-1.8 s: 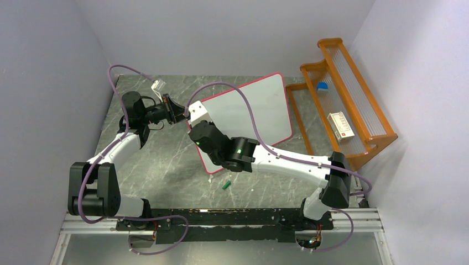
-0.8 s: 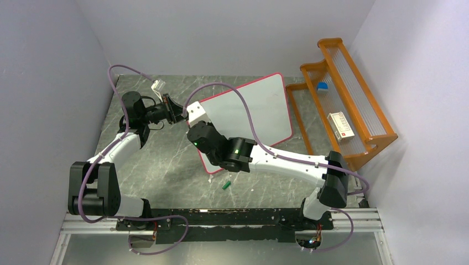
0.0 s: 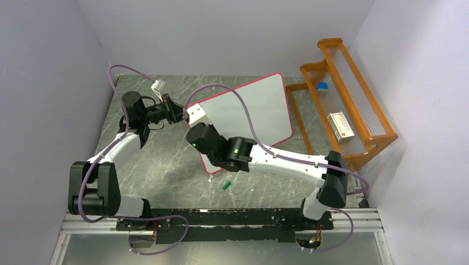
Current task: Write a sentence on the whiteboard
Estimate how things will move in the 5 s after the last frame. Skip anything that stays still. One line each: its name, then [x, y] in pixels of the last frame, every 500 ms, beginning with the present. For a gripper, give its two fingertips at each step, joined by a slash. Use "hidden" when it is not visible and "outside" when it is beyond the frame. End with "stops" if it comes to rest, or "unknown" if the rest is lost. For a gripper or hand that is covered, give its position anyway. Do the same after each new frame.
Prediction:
robot's right gripper: [203, 134]/[204, 133] [205, 137]/[206, 136] [205, 141]/[206, 140] [205, 142]/[207, 141] [205, 135]/[206, 135] [204, 135]/[205, 134] [204, 135]/[206, 134] [204, 135]/[205, 135] [206, 133]/[207, 133] [209, 131]/[211, 131] [214, 132]/[216, 131]

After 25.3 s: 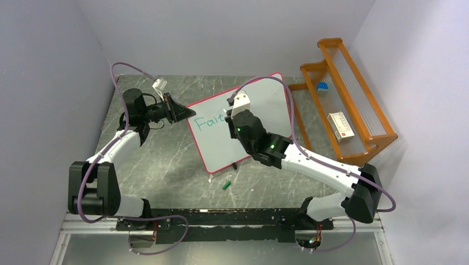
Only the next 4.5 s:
robot's right gripper: [230, 118]/[232, 118] [229, 118]/[230, 117] [231, 120]/[232, 120] [232, 125]/[233, 124] [233, 127]/[234, 126] [234, 128]/[235, 127] [233, 124]/[234, 124] stops

